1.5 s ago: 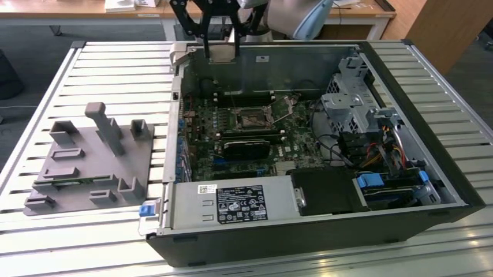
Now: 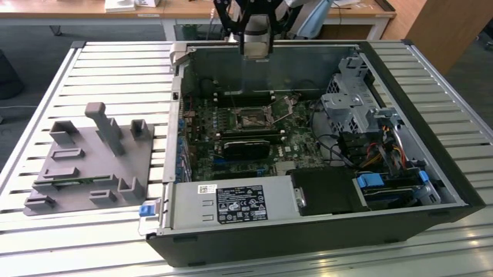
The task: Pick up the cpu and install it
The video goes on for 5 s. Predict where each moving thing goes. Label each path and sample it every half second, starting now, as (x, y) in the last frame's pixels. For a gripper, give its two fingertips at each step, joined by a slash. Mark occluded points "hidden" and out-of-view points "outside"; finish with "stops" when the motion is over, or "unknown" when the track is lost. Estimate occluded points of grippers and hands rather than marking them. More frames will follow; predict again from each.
square silver CPU chip: (256, 50) (262, 50) (268, 50) (274, 51) (280, 51) (280, 52) (280, 53) (279, 53) stops
gripper: (265, 64)/(241, 65) (277, 63)/(253, 65) (285, 63)/(262, 64) (289, 63)/(265, 64) (290, 64)/(266, 64) (290, 65)/(267, 65) (290, 67)/(267, 65) (289, 68)/(266, 65) (288, 69)/(265, 66) stops

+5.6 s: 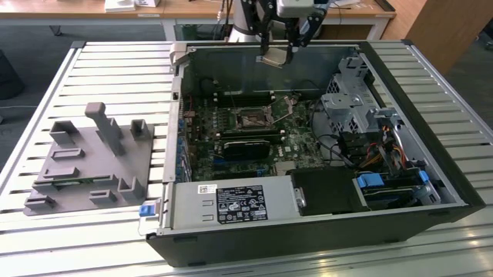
gripper: (286, 73)/(265, 66) (286, 74)/(265, 66) (285, 75)/(266, 66) (285, 76)/(267, 66) (284, 77)/(268, 67) (284, 79)/(268, 67) (283, 79)/(269, 67) (282, 80)/(269, 67) (281, 81)/(269, 68) stops

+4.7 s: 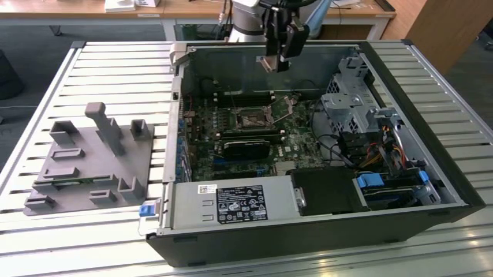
square silver CPU chip: (275, 62) (275, 63) (275, 64) (274, 66) (273, 68) (271, 70) (270, 73) (270, 76) (269, 78) stops
gripper: (280, 82)/(270, 69) (279, 84)/(271, 70) (277, 85)/(271, 71) (276, 86)/(272, 72) (274, 87)/(270, 73) (272, 91)/(267, 76) (271, 93)/(267, 79) (271, 96)/(267, 82) (271, 98)/(267, 84) (271, 100)/(266, 86) (270, 102)/(266, 88)

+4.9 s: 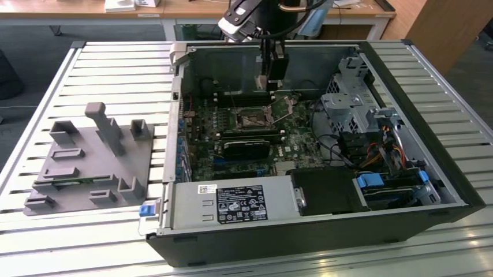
square silver CPU chip: (269, 82) (269, 83) (269, 85) (268, 87) (268, 88) (267, 90) (266, 92) (265, 95) (264, 96) (262, 98) (260, 100)
gripper: (270, 101)/(266, 87) (270, 103)/(266, 89) (270, 104)/(266, 90) (270, 105)/(266, 91) (270, 107)/(266, 93) (269, 108)/(265, 94) (268, 111)/(265, 97) (267, 113)/(263, 99) (266, 113)/(262, 100) (264, 114)/(261, 101) (262, 117)/(258, 104)

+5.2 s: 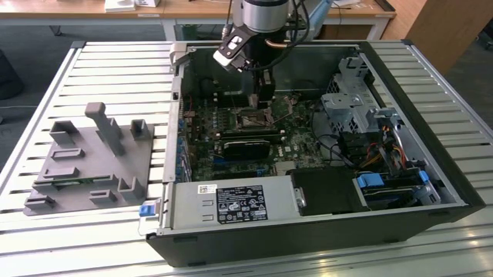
square silver CPU chip: (260, 101) (258, 103) (256, 105) (255, 109) (255, 111) (254, 112) (254, 114) stops
gripper: (261, 118)/(258, 105) (259, 121)/(256, 107) (258, 124)/(255, 110) (257, 126)/(254, 113) (256, 128)/(254, 114) (256, 129)/(253, 116) (255, 130)/(253, 117) stops

